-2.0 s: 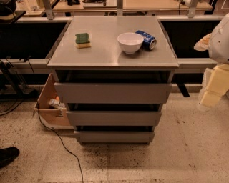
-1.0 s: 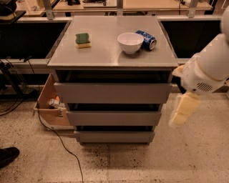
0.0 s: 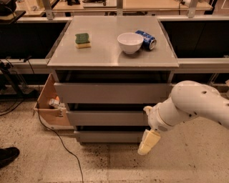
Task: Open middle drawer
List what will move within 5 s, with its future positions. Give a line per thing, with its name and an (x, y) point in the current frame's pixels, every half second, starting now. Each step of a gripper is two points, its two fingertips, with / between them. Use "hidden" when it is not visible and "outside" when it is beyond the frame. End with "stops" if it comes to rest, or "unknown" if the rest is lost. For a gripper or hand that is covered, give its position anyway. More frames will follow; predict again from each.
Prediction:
robot gripper: (144, 109)/(141, 153) (141, 111)/(137, 153) (131, 116)/(124, 154) (123, 120)/(115, 155) (121, 122)/(112, 155) (120, 121)/(110, 153) (116, 119)/(106, 149) (119, 111)/(109, 142) (122, 108)/(112, 140) (125, 108)/(114, 139) (126, 107)/(117, 137)

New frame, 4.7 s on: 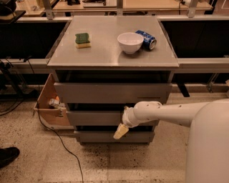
grey drawer: (114, 116) (114, 116) (114, 116) (114, 116) (114, 117) (113, 118) (113, 120) stops
robot gripper: (126, 107)/(116, 138) (127, 106)/(118, 136) (127, 106)/(119, 135) (127, 107)/(120, 132) (126, 110)/(122, 126) (126, 113)/(123, 123) (126, 116)/(124, 125) (126, 118)/(124, 125) (130, 117)/(124, 136) (133, 116)/(124, 147) (132, 114)/(123, 149)

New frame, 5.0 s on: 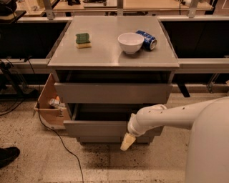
grey drawer: (113, 122) (113, 122) (113, 122) (113, 123) (113, 126) (113, 128) (113, 126) stops
robot gripper: (132, 114)/(123, 149) (130, 116)/(122, 145) (129, 118)/(122, 142) (128, 122)/(123, 137) (128, 130)/(125, 137) (129, 135)/(127, 139) (130, 133)/(129, 137) (129, 132)/(128, 135) (125, 127)/(124, 130) (122, 123)/(120, 125) (120, 122)/(119, 125)

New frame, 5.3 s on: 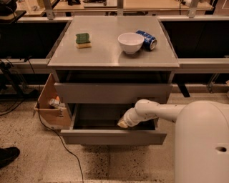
robot gripper: (120, 122)/(118, 125) (122, 124)/(121, 127) (125, 128)/(124, 131) (128, 133)/(127, 136) (130, 135)/(128, 139) (128, 131)/(127, 134) (123, 123)/(122, 126) (123, 121)/(121, 124) (122, 119)/(121, 122) (122, 117)/(120, 120) (121, 116)/(120, 119)

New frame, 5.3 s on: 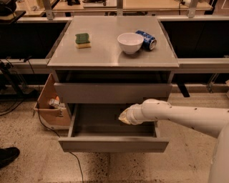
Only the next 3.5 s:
grey drawer: (113, 129) (113, 129) (113, 129) (113, 130) (113, 134) stops
robot gripper: (120, 116)/(119, 119) (122, 119)/(120, 122) (126, 125)/(125, 128) (130, 132)/(129, 135) (132, 137)/(131, 140) (133, 139)/(132, 142) (134, 134)/(132, 137) (134, 127)/(133, 130)

